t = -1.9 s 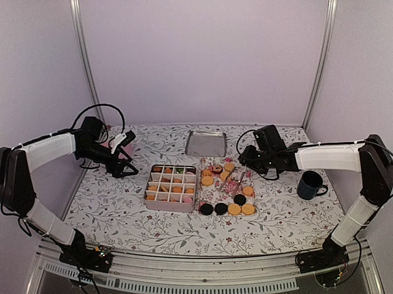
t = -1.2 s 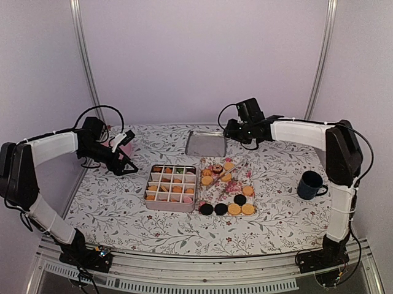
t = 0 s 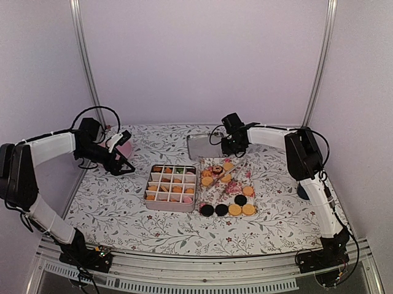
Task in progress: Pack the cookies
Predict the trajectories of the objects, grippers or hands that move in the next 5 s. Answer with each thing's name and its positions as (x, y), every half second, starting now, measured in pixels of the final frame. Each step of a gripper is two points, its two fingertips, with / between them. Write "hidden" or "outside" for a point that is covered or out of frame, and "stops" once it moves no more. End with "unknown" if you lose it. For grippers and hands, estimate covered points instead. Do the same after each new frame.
pink bunny tin lid: (208, 146) (205, 131) (179, 132) (163, 130) (158, 129) (156, 135) (155, 151) (154, 166) (156, 161) (165, 164) (177, 168)
robot's left gripper: (126, 161)/(134, 170) (127, 157)/(134, 165) (137, 130)/(143, 131) (138, 133)/(143, 131) (142, 133)/(142, 132) (139, 133)/(140, 133) (128, 128)/(128, 130) (132, 159)/(133, 160) (135, 157)/(135, 158) (139, 147)/(142, 166) (132, 160)/(131, 188)
robot's right gripper: (229, 150)/(229, 150) (226, 135)/(226, 135) (207, 134)/(207, 134) (192, 137)/(192, 137) (185, 136)/(186, 136) (185, 129)/(201, 129) (203, 125)/(211, 133) (187, 140)/(191, 152) (180, 154)/(182, 161) (182, 162)/(182, 164) (197, 160)/(198, 162)

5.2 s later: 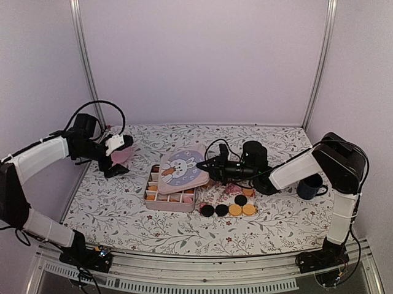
pink bunny tin lid: (183, 169) (177, 176) (173, 181) (174, 181) (175, 181) (175, 184) (173, 183) (172, 183) (171, 183) stops
robot's left gripper: (123, 150)/(128, 172) (133, 175)/(140, 185) (139, 178)/(148, 187) (139, 177)/(149, 186) (139, 174)/(150, 183) (141, 173)/(151, 183) (142, 176)/(152, 185) (142, 174)/(152, 182) (143, 174)/(152, 181) (141, 173)/(150, 182) (135, 180)/(143, 195)
robot's right gripper: (198, 166)/(198, 168) (188, 171)/(188, 173) (184, 174)/(188, 184) (186, 177)/(193, 188) (183, 173)/(195, 181) (189, 185)/(202, 191) (184, 185)/(198, 190) (184, 188)/(200, 194) (185, 191)/(201, 194) (179, 192)/(195, 194) (180, 191)/(195, 193)

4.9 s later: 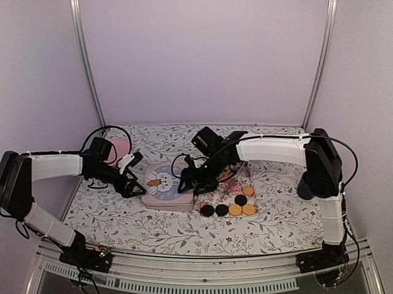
robot's left gripper: (137, 180)/(146, 192) (138, 190)/(146, 209) (138, 186)/(148, 205) (138, 180)/(149, 196) (139, 180)/(149, 196) (133, 170)/(144, 180) (137, 168)/(148, 176) (138, 172)/(149, 179) (140, 173)/(150, 180) (142, 175)/(150, 181) (141, 175)/(147, 181)
robot's right gripper: (179, 192)/(195, 194) (180, 191)/(196, 193) (181, 190)/(196, 192) (184, 186)/(199, 188) (185, 180)/(201, 182) (183, 175)/(198, 177) (189, 180)/(204, 181) (186, 180)/(202, 181) (181, 175)/(196, 176) stops

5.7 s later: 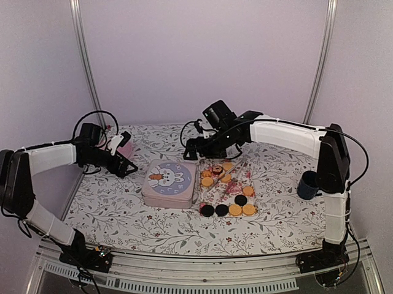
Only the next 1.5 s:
robot's left gripper: (125, 160)/(137, 169) (103, 157)/(119, 162) (96, 149)/(115, 154) (96, 150)/(116, 156)
robot's right gripper: (185, 157)/(206, 157) (259, 141)/(281, 144) (294, 151)/(316, 154) (303, 155)/(324, 157)

